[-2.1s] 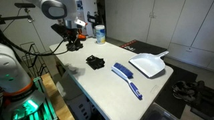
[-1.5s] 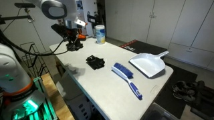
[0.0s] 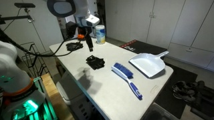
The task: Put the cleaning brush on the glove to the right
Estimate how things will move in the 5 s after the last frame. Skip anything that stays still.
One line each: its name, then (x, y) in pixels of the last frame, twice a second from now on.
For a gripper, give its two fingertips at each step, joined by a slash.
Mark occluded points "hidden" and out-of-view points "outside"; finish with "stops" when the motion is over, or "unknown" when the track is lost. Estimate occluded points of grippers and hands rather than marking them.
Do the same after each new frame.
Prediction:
blue and white cleaning brush: (127, 78) (127, 78) (127, 78) (127, 78) (127, 78) (127, 77) (127, 75) (122, 69) (114, 62) (109, 61) (107, 62)
gripper: (92, 51)/(89, 45) (96, 55)/(94, 48) (103, 61)/(106, 53) (113, 70)/(118, 62) (117, 75)/(122, 67) (120, 75)/(124, 68) (121, 74)/(123, 70) (116, 69)/(117, 67) (107, 62)/(108, 60) (103, 61)/(105, 59) (103, 61)/(105, 59)

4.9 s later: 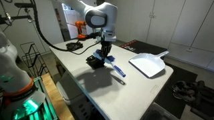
blue and white cleaning brush: (108, 61) (104, 66) (102, 71) (103, 73) stops
gripper: (103, 61)/(105, 59) (99, 63)/(102, 62) (97, 68)/(100, 67) (97, 69)/(103, 67) (95, 63)/(103, 59) (87, 60)/(93, 55) (84, 59)/(89, 55) (84, 59)/(89, 55) (84, 58)/(88, 53) (84, 61)/(88, 55) (87, 63)/(90, 56)

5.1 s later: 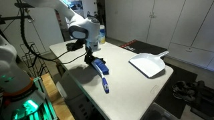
gripper: (87, 63)/(91, 56) (88, 63)/(91, 56) (89, 63)/(92, 55) (90, 61)/(92, 54) (89, 62)/(91, 54) (88, 61)/(90, 57) (88, 60)/(89, 57) (89, 58)/(89, 58) (89, 57)/(89, 57) (92, 53)/(92, 53) (93, 50)/(93, 50)

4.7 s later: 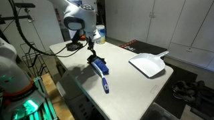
gripper: (92, 51)/(92, 51) (94, 49)/(94, 49) (96, 50)/(96, 50) (98, 51)/(98, 51) (99, 51)/(99, 50) (99, 52)/(99, 48) (97, 52)/(98, 46) (94, 51)/(96, 46) (87, 51)/(90, 46) (81, 49)/(83, 46) (78, 45)/(81, 42)

